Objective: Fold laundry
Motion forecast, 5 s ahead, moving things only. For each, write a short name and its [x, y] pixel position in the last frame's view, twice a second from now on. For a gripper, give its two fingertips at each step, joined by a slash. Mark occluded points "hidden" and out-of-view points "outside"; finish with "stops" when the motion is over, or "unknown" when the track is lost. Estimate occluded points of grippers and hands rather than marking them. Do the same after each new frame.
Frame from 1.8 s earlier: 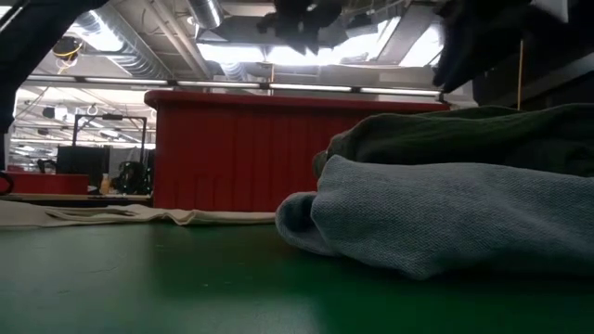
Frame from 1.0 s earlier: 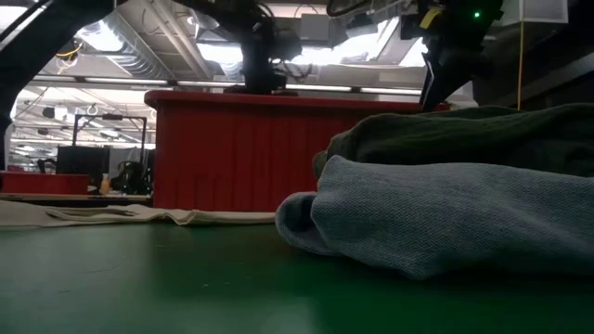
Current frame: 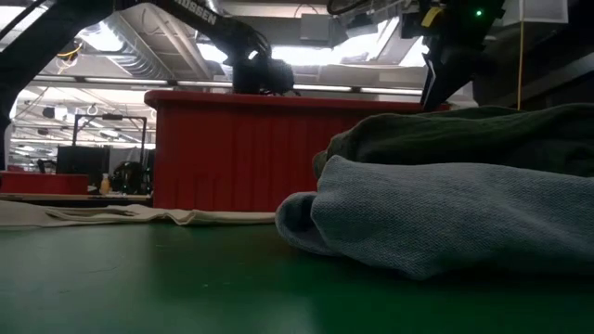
khaki pants: hidden hidden [297, 125] [304, 104] [314, 91] stops
robot's left gripper: [241, 157]/[249, 160] [264, 140]/[264, 140] [305, 40]/[305, 40] outside outside outside outside outside outside outside outside
robot's right gripper: [428, 110]/[426, 105] [430, 111]/[426, 106] [412, 52]/[410, 50] outside outside [409, 2]/[412, 9] [386, 17]/[387, 29] outside/[376, 2] [375, 40]/[377, 49] [373, 11]/[371, 24] outside/[378, 2]

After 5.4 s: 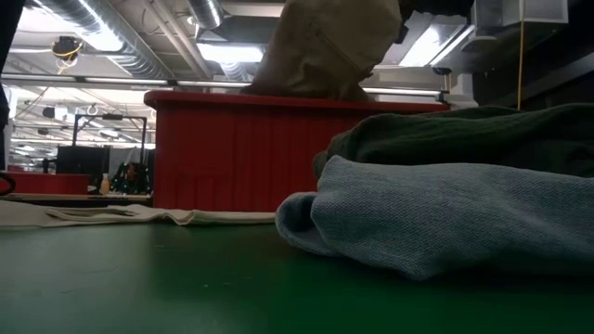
khaki pants: [314, 88] [314, 87] [313, 82] [312, 76] [313, 72] [317, 72] [321, 72] [329, 73] [334, 74] [338, 72] [339, 72]
robot's left gripper: outside outside outside outside outside outside outside [298, 36]/[307, 28] [335, 59]/[346, 52] [338, 53]/[349, 45] [355, 18]/[368, 5]
robot's right gripper: outside outside/[384, 11] outside outside outside outside outside outside outside outside outside

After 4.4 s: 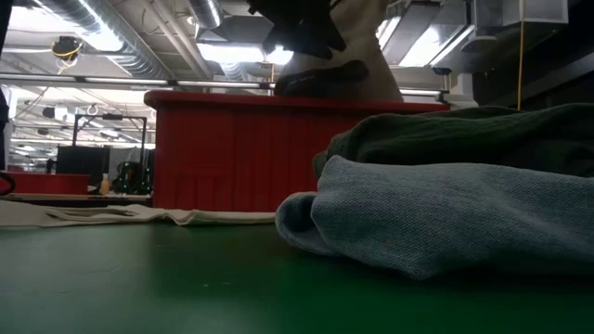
robot's left gripper: [335, 56]/[347, 49] [350, 30]/[362, 19] [380, 30]/[396, 17] [372, 55]/[386, 46] [386, 30]/[401, 17] [384, 58]/[400, 51] [372, 66]/[391, 59] [375, 76]/[393, 68] [377, 55]/[395, 45] [369, 30]/[386, 18] [368, 3]/[369, 1]

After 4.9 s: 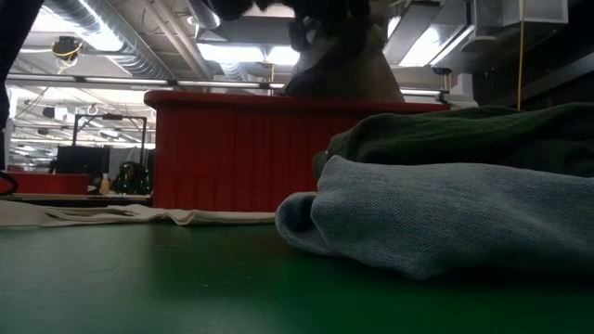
khaki pants: [343, 71] [320, 68] [296, 65] [287, 63] [300, 59] [317, 46] [315, 53] [313, 59] [311, 65] [325, 138] [339, 212]
robot's left gripper: [369, 23]/[375, 18] outside outside outside outside outside outside outside outside outside outside
robot's right gripper: outside outside outside [398, 10]/[399, 11] [440, 23]/[441, 24] outside outside/[540, 2] outside outside outside outside

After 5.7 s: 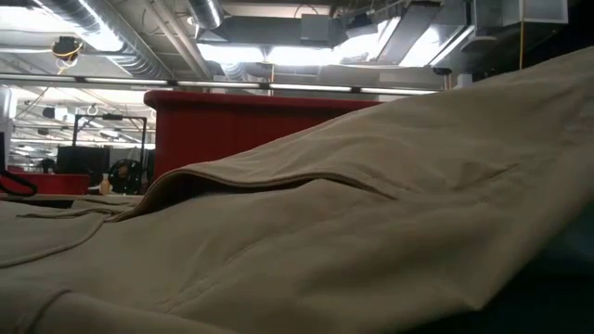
robot's left gripper: outside [56, 3]/outside [73, 11]/outside [78, 11]/outside [81, 12]/outside [85, 11]/outside [95, 21]/outside [131, 75]/[137, 71] [166, 94]/[175, 95] [203, 115]/[209, 118] [211, 138]/[216, 140]
robot's right gripper: outside outside [379, 9]/[369, 21] [307, 141]/[304, 138] [295, 182]/[293, 176] [295, 187]/[294, 184] [316, 142]/[316, 142] [339, 68]/[339, 68] [361, 63]/[360, 63] [362, 64]/[362, 64] [368, 66]/[367, 66]

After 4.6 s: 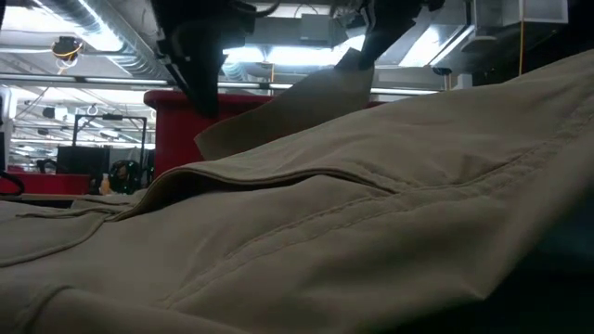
robot's left gripper: [207, 117]/[213, 120] [208, 146]/[214, 150] [212, 160]/[214, 161] [352, 72]/[352, 72] [428, 90]/[428, 90] [464, 107]/[472, 100] [478, 85]/[496, 76] [463, 114]/[483, 103] [483, 93]/[509, 83] [468, 27]/[496, 13] [278, 76]/[285, 74]
robot's right gripper: [365, 65]/[365, 65] [368, 66]/[367, 66] [368, 67]/[367, 67] [369, 77]/[369, 77] [348, 48]/[348, 48] [347, 47]/[346, 47] [357, 52]/[356, 52] [357, 53]/[357, 53] [368, 58]/[367, 58] [374, 61]/[374, 61] [376, 61]/[375, 61]

